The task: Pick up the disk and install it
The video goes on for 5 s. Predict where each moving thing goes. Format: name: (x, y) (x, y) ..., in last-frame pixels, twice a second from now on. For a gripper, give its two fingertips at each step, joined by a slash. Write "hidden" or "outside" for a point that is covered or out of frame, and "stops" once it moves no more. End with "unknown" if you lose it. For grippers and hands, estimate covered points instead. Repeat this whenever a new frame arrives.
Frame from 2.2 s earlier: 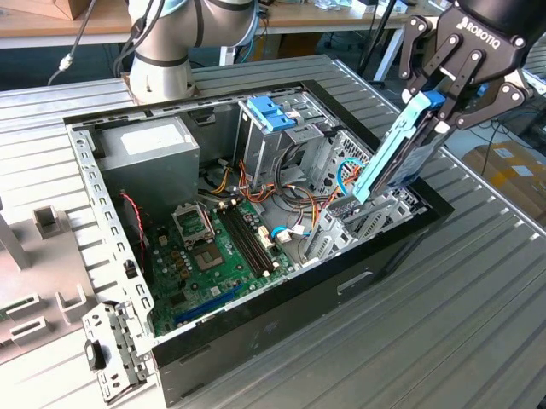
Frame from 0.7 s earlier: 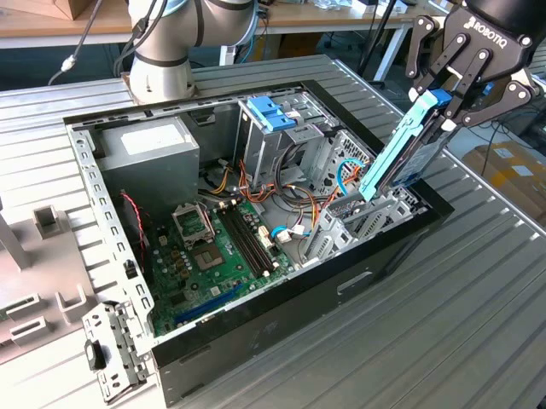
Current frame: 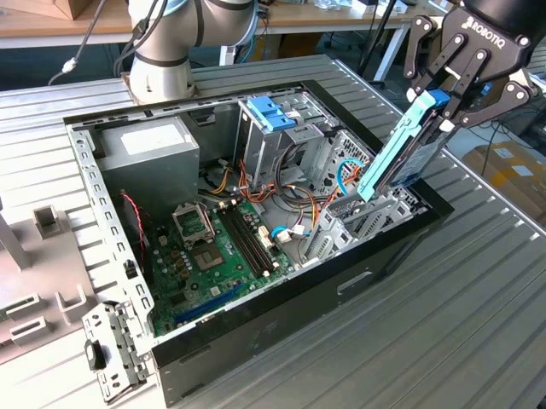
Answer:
hard disk in blue caddy: (422, 141) (420, 142) (418, 143) (416, 144) (412, 146) (410, 147) (409, 148) (408, 149) stops
black Robotiq gripper: (406, 124)/(425, 141) (404, 125)/(423, 143) (402, 126)/(421, 143) (399, 127)/(418, 144) (396, 129)/(414, 147) (394, 131)/(412, 148) (392, 132)/(411, 149) (392, 133)/(410, 150) stops

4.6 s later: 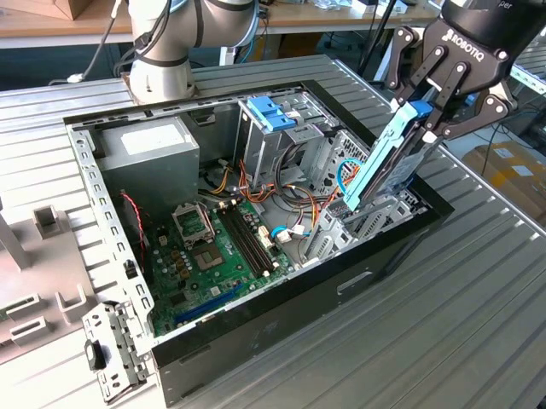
hard disk in blue caddy: (406, 151) (406, 152) (405, 153) (404, 153) (404, 153) (403, 154) (401, 155) (398, 155) (395, 156) (391, 158) (389, 159)
black Robotiq gripper: (390, 135)/(408, 153) (389, 136)/(407, 153) (389, 137)/(407, 154) (388, 138)/(406, 155) (388, 138)/(406, 155) (386, 138)/(404, 156) (384, 139)/(402, 156) (381, 140)/(398, 157) (377, 141)/(395, 158) (374, 142)/(392, 160) (372, 144)/(389, 161)

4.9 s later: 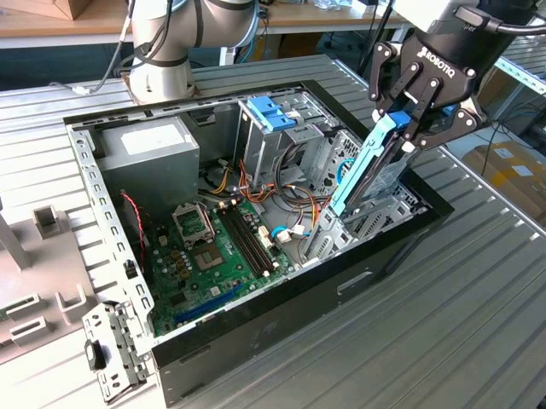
hard disk in blue caddy: (389, 158) (388, 160) (387, 162) (386, 163) (385, 165) (385, 166) (384, 166) (383, 167) stops
black Robotiq gripper: (372, 143)/(389, 161) (371, 146)/(388, 163) (369, 148)/(386, 165) (368, 150)/(385, 167) (367, 152)/(384, 169) (366, 153)/(383, 170) (365, 154)/(382, 171) (365, 155)/(381, 172) stops

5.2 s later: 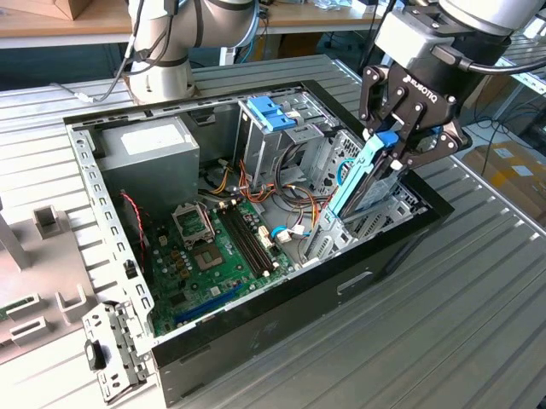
hard disk in blue caddy: (381, 170) (346, 223) stops
black Robotiq gripper: (363, 158)/(379, 176) (361, 161)/(378, 177) (368, 169)/(372, 174) (372, 168)/(376, 172) (378, 166)/(382, 170) (383, 164)/(387, 169) (387, 164)/(391, 168) (391, 164)/(395, 169) (394, 164)/(398, 169) stops

